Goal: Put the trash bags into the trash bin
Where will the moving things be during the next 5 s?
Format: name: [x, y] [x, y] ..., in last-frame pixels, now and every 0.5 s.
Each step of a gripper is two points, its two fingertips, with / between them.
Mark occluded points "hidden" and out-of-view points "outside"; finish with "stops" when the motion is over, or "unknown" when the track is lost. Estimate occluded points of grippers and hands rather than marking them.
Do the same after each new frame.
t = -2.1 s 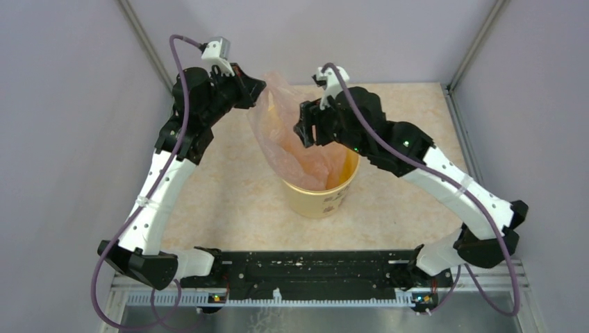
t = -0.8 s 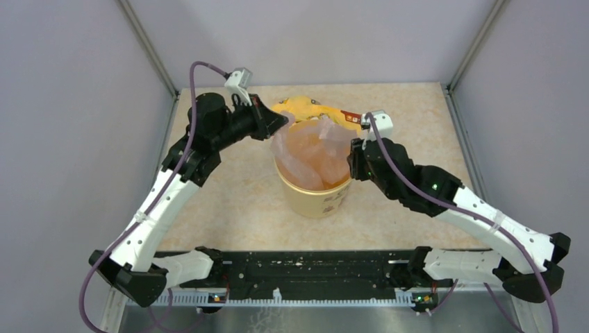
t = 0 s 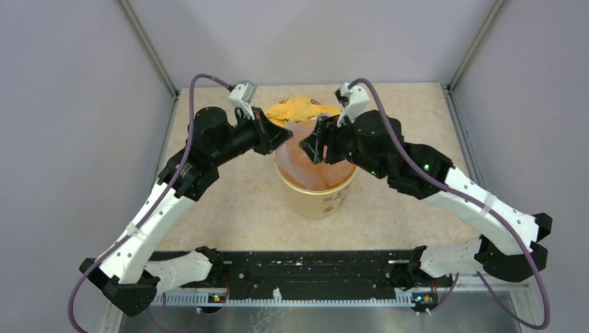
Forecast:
robot's left gripper: [292, 131]/[292, 131] [291, 134]/[291, 134] [291, 134]/[291, 134] [287, 136]/[287, 136] [279, 139]/[279, 139] [259, 157]/[259, 157] [254, 180]/[254, 180] [258, 154]/[258, 154] [265, 151]/[265, 151] stops
robot's right gripper: [301, 142]/[316, 138] [314, 131]/[337, 132] [312, 114]/[337, 118] [309, 111]/[336, 107] [335, 129]/[335, 129] [386, 155]/[386, 155] [396, 182]/[396, 182] [376, 152]/[398, 148] [316, 166]/[329, 154] [301, 170]/[312, 158] [308, 160]/[320, 149]

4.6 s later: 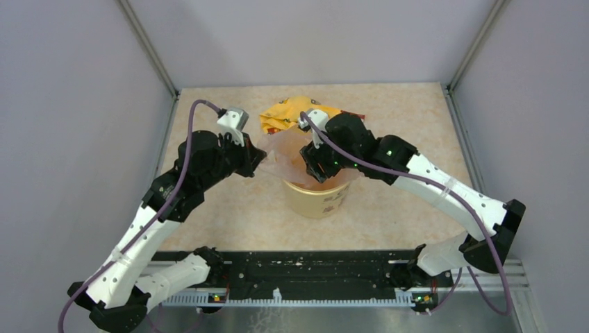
pink translucent trash bag: [313, 158] [311, 159] [310, 158] [314, 159] [319, 165] [321, 167] [322, 167] [320, 168] [324, 169] stops
robot's left gripper: [266, 152]/[266, 152] [266, 152]/[266, 152] [264, 148]/[264, 148] [266, 140]/[266, 140] [259, 162]/[259, 162] [262, 165]/[262, 165] [266, 161]/[266, 161] stops
robot's right gripper: [307, 170]/[318, 159] [307, 160]/[320, 148] [318, 159]/[318, 159] [334, 175]/[334, 175] [332, 212]/[332, 212] [335, 208]/[335, 208] [342, 200]/[359, 187] [362, 175]/[381, 168] [320, 159]/[333, 146] [322, 151]/[329, 143] [327, 138]/[327, 138]

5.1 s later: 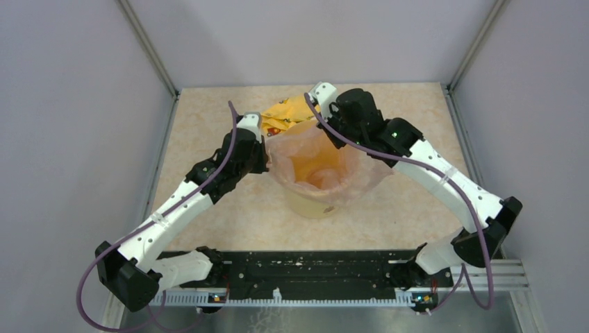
robot's left gripper: [267, 157]/[267, 157] [269, 153]/[269, 153] [270, 161]/[270, 161] [274, 170]/[274, 170] [274, 170]/[274, 170] [274, 170]/[274, 170] [274, 170]/[274, 170] [270, 173]/[270, 173] [267, 179]/[267, 179] [265, 192]/[265, 192] [260, 190]/[260, 190]
robot's right gripper: [327, 130]/[327, 130] [322, 110]/[322, 110] [325, 113]/[325, 113] [333, 111]/[355, 105] [337, 139]/[363, 131] [347, 147]/[358, 145] [370, 165]/[370, 165] [369, 181]/[369, 181] [368, 191]/[368, 191] [372, 194]/[372, 194] [371, 188]/[371, 188]

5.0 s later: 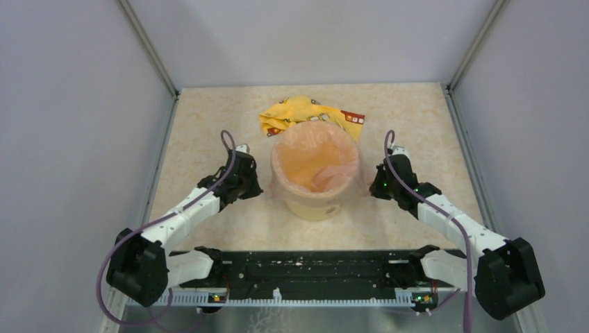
robot's left gripper: [259, 189]/[259, 189] [260, 185]/[269, 181] [272, 190]/[280, 186] [275, 192]/[275, 192] [272, 195]/[272, 195] [271, 190]/[271, 190] stops
robot's right gripper: [371, 188]/[371, 188] [370, 186]/[370, 186] [369, 186]/[369, 186] [369, 190]/[369, 190] [371, 196]/[371, 196] [368, 178]/[386, 182] [369, 143]/[390, 145] [318, 149]/[336, 143] [313, 170]/[328, 163] [318, 180]/[328, 175] [320, 189]/[331, 182]

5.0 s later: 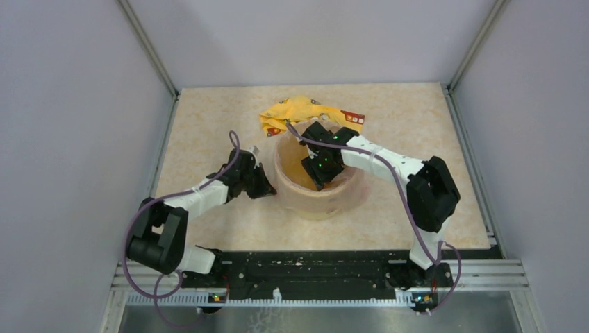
robot's left gripper: [275, 191]/[275, 191] [277, 191]/[277, 191] [277, 190]/[277, 190] [277, 188]/[277, 188] [276, 189]/[277, 189] [275, 190]/[276, 189] [272, 190]/[277, 189] [268, 181]/[274, 179] stops

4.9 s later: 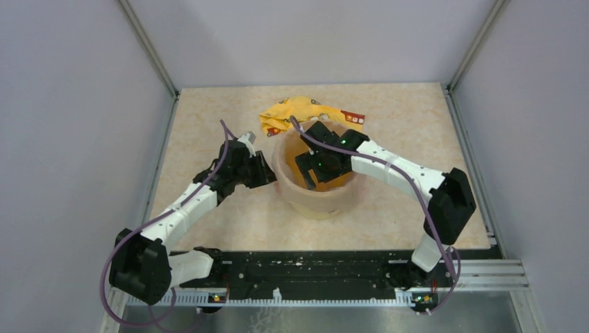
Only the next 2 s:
robot's left gripper: [271, 178]/[278, 177] [267, 174]/[275, 172] [252, 142]/[270, 142] [246, 130]/[271, 135] [242, 139]/[267, 147]
robot's right gripper: [310, 187]/[332, 177] [308, 175]/[331, 166] [318, 139]/[347, 130] [374, 137]/[403, 132] [387, 145]/[415, 142]

